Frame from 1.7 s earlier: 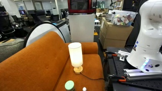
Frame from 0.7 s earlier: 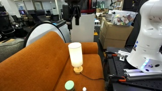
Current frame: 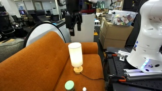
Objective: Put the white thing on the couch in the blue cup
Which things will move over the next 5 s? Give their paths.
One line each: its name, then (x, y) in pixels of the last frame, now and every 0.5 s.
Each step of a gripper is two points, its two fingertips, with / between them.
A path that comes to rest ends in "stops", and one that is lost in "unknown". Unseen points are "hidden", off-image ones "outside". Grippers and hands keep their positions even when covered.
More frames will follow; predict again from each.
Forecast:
gripper: (78, 30)/(72, 35) (85, 49)/(80, 55) (84, 49)/(79, 55) (83, 59)/(78, 65) (84, 64)/(79, 71) (85, 67)/(80, 74) (88, 74)/(85, 82) (88, 75)/(85, 82) (90, 81)/(87, 90) (89, 83)/outside (88, 84)/outside

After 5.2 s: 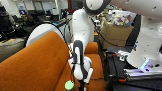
small white rounded object: (85, 89) (85, 89) (85, 89) (84, 88) (84, 86) (83, 84) (74, 80) hidden hidden hidden hidden
gripper: (88, 84)/outside (88, 85)/outside (87, 86)/outside (87, 87)/outside (86, 88)/outside (84, 84)/(83, 87) (76, 80)/(74, 83) (66, 90)/outside outside outside outside

